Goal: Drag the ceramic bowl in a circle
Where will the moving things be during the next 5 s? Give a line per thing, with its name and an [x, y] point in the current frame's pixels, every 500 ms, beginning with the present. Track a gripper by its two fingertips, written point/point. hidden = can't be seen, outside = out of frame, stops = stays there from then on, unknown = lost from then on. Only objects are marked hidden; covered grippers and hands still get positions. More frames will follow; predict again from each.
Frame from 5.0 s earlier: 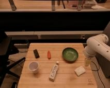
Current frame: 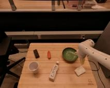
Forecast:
robot's right gripper: [81, 63]/[73, 54] [80, 63]/[73, 54] [80, 64]/[73, 55] [80, 64]/[73, 55] [80, 64]/[72, 55] [80, 64]/[72, 55] [80, 64]/[72, 55] [80, 64]/[72, 55] [79, 64]/[71, 56] [79, 65]/[71, 56] [77, 63]/[72, 58]

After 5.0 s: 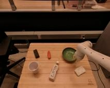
robot's right gripper: [77, 63]/[72, 58] [75, 61]/[74, 60] [73, 60]/[73, 60] [72, 61]/[72, 61] [72, 61]/[71, 60] [72, 62]/[69, 60] [72, 61]/[70, 60] [71, 61]/[70, 61] [71, 62]/[66, 59] [70, 62]/[66, 60] [69, 61]/[67, 60]

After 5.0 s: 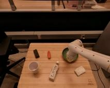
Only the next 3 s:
robot's right gripper: [69, 61]/[67, 60] [67, 61]/[66, 61] [68, 61]/[67, 61] [67, 61]/[66, 61] [68, 61]/[67, 61] [68, 61]/[68, 61] [67, 61]/[66, 61]

